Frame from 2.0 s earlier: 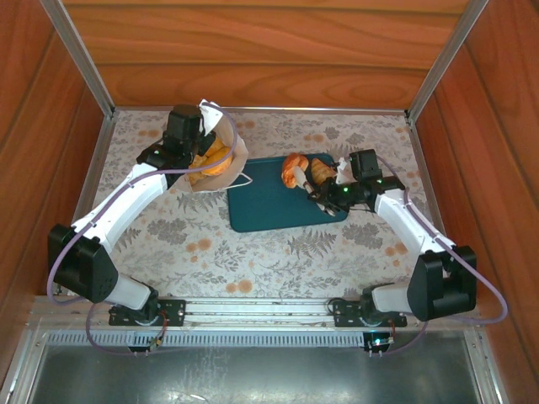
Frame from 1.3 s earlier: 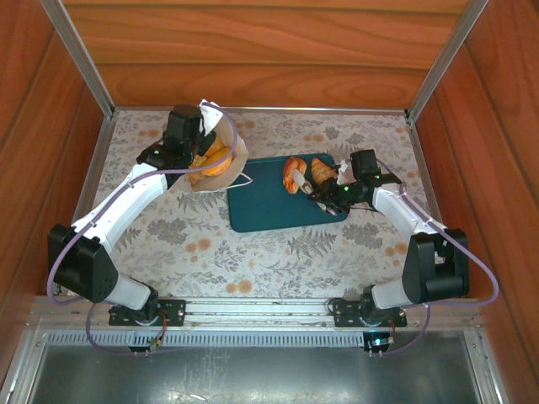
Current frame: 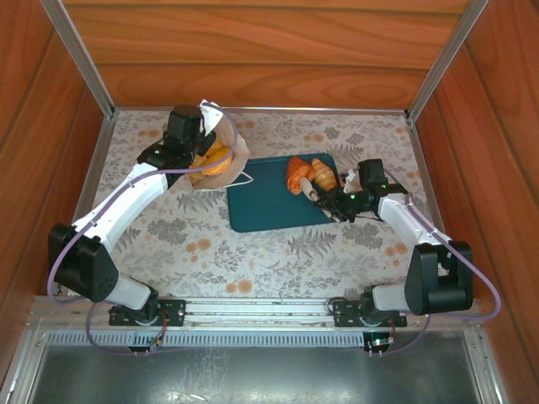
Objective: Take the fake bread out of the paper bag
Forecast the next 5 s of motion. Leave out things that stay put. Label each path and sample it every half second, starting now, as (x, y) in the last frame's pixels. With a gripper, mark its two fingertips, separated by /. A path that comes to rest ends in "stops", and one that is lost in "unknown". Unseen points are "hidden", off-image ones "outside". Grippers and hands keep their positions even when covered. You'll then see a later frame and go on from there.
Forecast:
oval bread roll: (217, 162) (217, 162) (217, 162) (217, 163) (218, 169) (223, 169) (227, 167) hidden hidden hidden hidden
white-tipped metal tongs: (319, 200) (314, 200) (316, 197) (315, 188) (288, 178) (268, 192) (259, 195) (253, 191) (246, 188) (243, 184) (241, 181)
robot's left gripper: (199, 121)/(199, 121) (199, 121)/(199, 121) (199, 121)/(199, 121) (199, 123)/(200, 123) (207, 129)/(207, 129) (213, 131)/(213, 131) (219, 133)/(219, 133) (223, 138)/(223, 138) stops
robot's right gripper: (314, 205)/(321, 211) (307, 205)/(313, 211) (313, 210)/(322, 217) (314, 195)/(322, 199) (285, 190)/(294, 191) (267, 205)/(276, 204) (259, 207)/(270, 207) (251, 202)/(262, 204) (244, 195)/(256, 199) (238, 190)/(249, 194) (239, 191)/(244, 193)

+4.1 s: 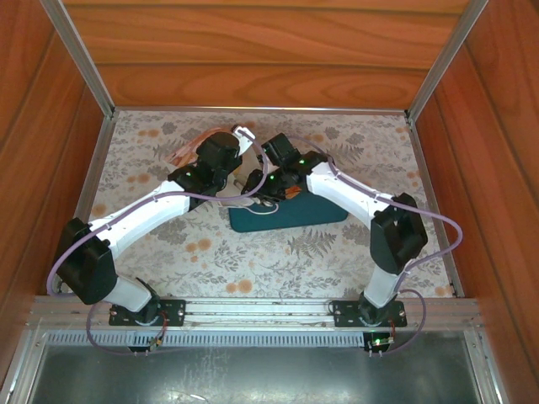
paper bag: (213, 165) (212, 164) (210, 163) (209, 162) (208, 162) (206, 162) (204, 162) stops
white-tipped metal tongs: (245, 187) (243, 184) (241, 180) (238, 178) (235, 176) (233, 175) (230, 174) (229, 172) (227, 172) (236, 170) (247, 169)
robot's left gripper: (223, 138)/(224, 138) (224, 139)/(224, 139) (223, 139)/(223, 139) (218, 136)/(218, 136) (218, 137)/(218, 137) (220, 138)/(220, 138) (217, 137)/(217, 137) (216, 136)/(217, 136) (214, 135)/(214, 135) stops
robot's right gripper: (243, 194)/(254, 198) (237, 188)/(249, 192) (239, 190)/(245, 192) (243, 184)/(248, 185) (241, 187)/(255, 190) (235, 186)/(248, 189) (233, 185)/(244, 187) (235, 184)/(248, 187) (234, 186)/(242, 187) (239, 184)/(247, 185) (248, 183)/(256, 184)

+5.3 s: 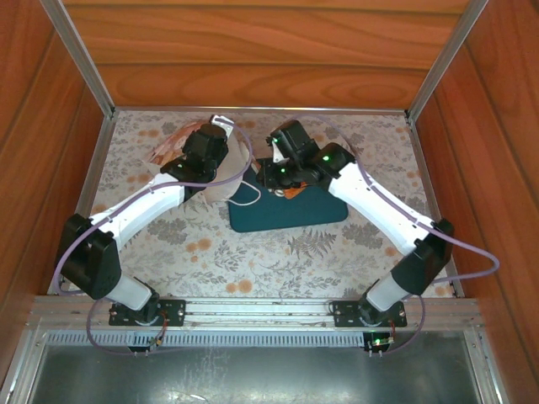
white-tipped metal tongs: (253, 167) (243, 176) (224, 179) (221, 176) (215, 174) (211, 174) (216, 175) (223, 168) (222, 169) (218, 169) (213, 168)
robot's right gripper: (257, 180)/(264, 180) (244, 186)/(250, 186) (225, 192)/(237, 193) (221, 192)/(234, 195) (216, 187)/(229, 190) (217, 189)/(227, 191) (222, 190)/(231, 190) (229, 182)/(237, 183) (227, 185)/(240, 186) (219, 190)/(233, 191) (215, 185)/(227, 187)

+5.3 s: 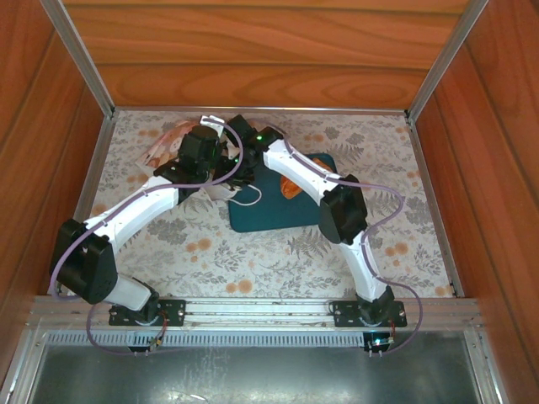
oval bread roll: hidden hidden hidden (211, 167) (219, 164) (227, 154) (275, 156) (308, 188) (314, 201) stops
white-tipped metal tongs: (210, 167) (206, 165) (215, 172) (227, 171) (236, 170) (248, 169) (294, 175) (321, 199) (327, 207) (322, 208) (324, 202)
robot's right gripper: (213, 184)/(227, 186) (213, 184)/(222, 185) (222, 187)/(230, 188) (229, 186)/(237, 186) (238, 185)/(247, 185) (251, 183)/(260, 182) (295, 186)/(305, 186) (323, 211)/(333, 213) (324, 214)/(333, 216) (320, 214)/(334, 218) (323, 210)/(336, 213)

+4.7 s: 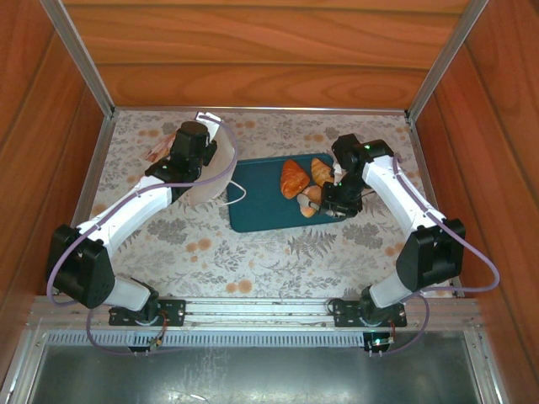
paper bag: (194, 162) (194, 162) (194, 164) (195, 166) (197, 168) (200, 169) stops
white-tipped metal tongs: (319, 208) (328, 198) (302, 189) (276, 181) (255, 178) (243, 184) (242, 181) (236, 179) (232, 179) (227, 173) (221, 168)
robot's left gripper: (197, 131)/(197, 131) (196, 131)/(196, 131) (194, 129)/(195, 130) (197, 135)/(197, 135) (199, 135)/(199, 135) (205, 137)/(205, 137) (209, 142)/(209, 142) stops
robot's right gripper: (320, 214)/(335, 218) (326, 207)/(340, 210) (332, 198)/(339, 200) (279, 192)/(285, 192) (252, 189)/(258, 188) (244, 196)/(250, 195) (247, 194)/(255, 194) (237, 188)/(247, 188) (231, 190)/(242, 190) (227, 184)/(241, 184) (221, 181)/(238, 181)

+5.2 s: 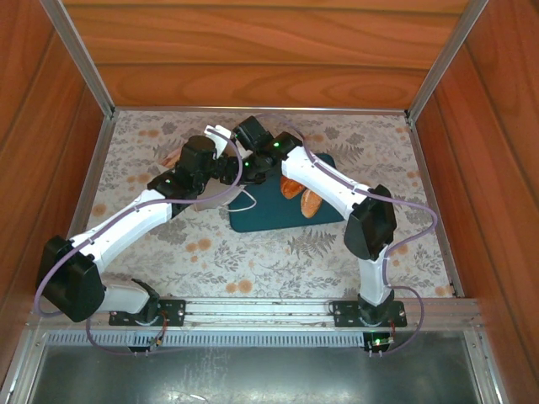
robot's right gripper: (221, 181)/(237, 182) (219, 179)/(234, 180) (220, 179)/(231, 179) (223, 177)/(233, 177) (225, 174)/(237, 175) (227, 174)/(236, 175) (234, 176)/(242, 176) (234, 174)/(246, 173) (230, 171)/(243, 168) (228, 168)/(241, 164) (227, 168)/(238, 165)

